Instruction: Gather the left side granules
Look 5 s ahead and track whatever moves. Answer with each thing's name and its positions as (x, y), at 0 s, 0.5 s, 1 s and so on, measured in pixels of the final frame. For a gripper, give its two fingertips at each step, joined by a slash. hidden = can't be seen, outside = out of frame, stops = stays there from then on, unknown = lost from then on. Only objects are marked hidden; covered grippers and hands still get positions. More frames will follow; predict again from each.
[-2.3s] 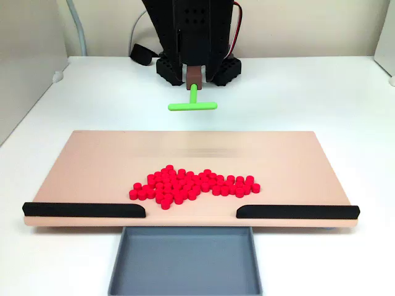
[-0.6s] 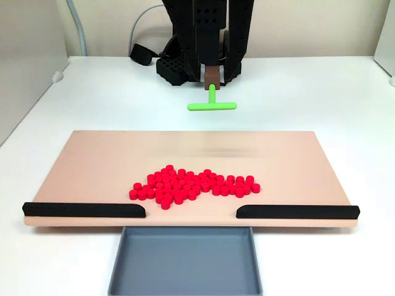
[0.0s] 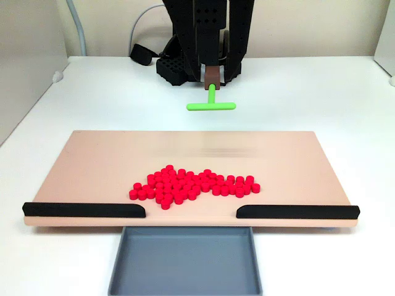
green T-shaped sweeper with brown handle: (212, 90) (213, 90) (217, 90) (229, 89) (249, 91) (270, 109) (281, 127) (290, 144) (297, 158) (300, 165) (300, 169)
gripper: (205, 79)/(213, 79) (205, 79)/(213, 79) (212, 78)/(221, 79) (237, 76)/(245, 77) (261, 78)/(268, 80) (293, 96)/(297, 100) (310, 113)/(313, 117) (319, 131)/(323, 136) (329, 146)/(332, 151) (331, 153)/(335, 158) (331, 156)/(334, 161)

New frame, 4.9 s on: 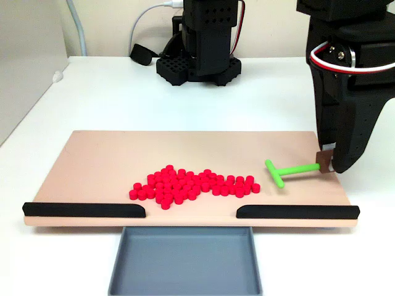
green T-shaped sweeper with brown handle: (301, 168) (298, 174) (295, 180) (289, 181) (283, 180) (276, 180) (266, 181) (258, 182) (256, 182) (256, 182) (256, 174)
pile of red granules: (191, 186) (191, 186) (191, 186) (191, 186) (189, 186) (188, 186) (185, 186) stops
gripper: (331, 156)/(334, 161) (326, 160)/(330, 166) (321, 169)/(325, 175) (317, 174)/(320, 180) (309, 172)/(312, 178) (301, 173)/(303, 179) (290, 175)/(292, 181) (283, 176)/(285, 182) stops

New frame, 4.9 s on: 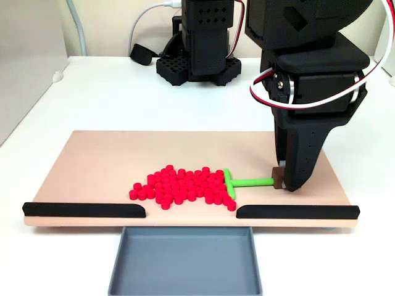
green T-shaped sweeper with brown handle: (256, 182) (256, 143) (257, 105) (254, 76) (232, 84) (211, 92) (206, 99) (204, 99) (200, 98) (198, 91) (199, 91)
gripper: (282, 176)/(284, 182) (296, 162)/(299, 168) (321, 101)/(326, 105) (250, 65)/(257, 67) (197, 74)/(206, 74) (197, 76)/(206, 76) (197, 89)/(206, 89) (196, 89)/(205, 89) (192, 89)/(201, 89) (191, 83)/(200, 83) (191, 83)/(200, 83)

